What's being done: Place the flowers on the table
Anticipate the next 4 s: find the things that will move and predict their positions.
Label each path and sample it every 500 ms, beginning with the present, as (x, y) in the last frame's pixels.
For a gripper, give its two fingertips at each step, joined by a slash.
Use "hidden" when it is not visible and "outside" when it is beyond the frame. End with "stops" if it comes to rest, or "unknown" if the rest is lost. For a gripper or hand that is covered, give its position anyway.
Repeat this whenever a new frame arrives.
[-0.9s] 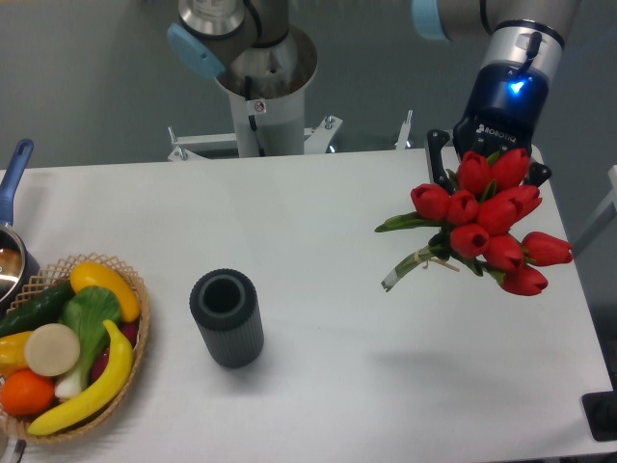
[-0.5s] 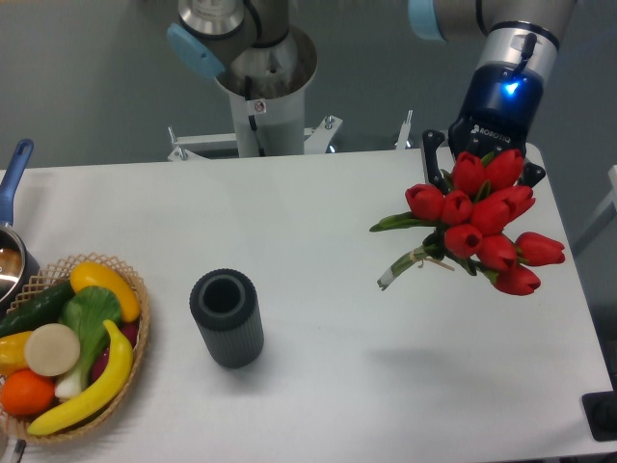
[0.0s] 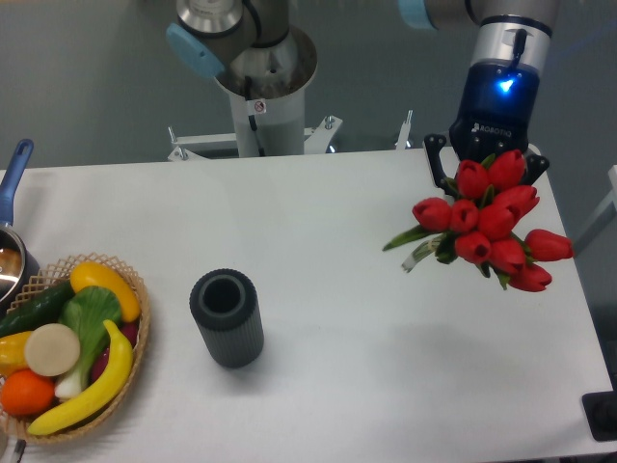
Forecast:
bouquet of red tulips: (486, 224) (480, 246) (459, 265) (427, 282) (410, 304) (398, 320) (394, 325) stops
dark grey ribbed vase: (228, 317) (228, 317) (228, 317) (225, 316) (215, 311) stops
gripper: (478, 234)/(450, 227) (480, 240)/(453, 238) (470, 246)/(446, 246) (440, 264)/(420, 260) (418, 293)/(400, 287) (415, 305)/(395, 297) (432, 306)/(383, 289) (458, 291)/(398, 278) (482, 222)/(424, 200)

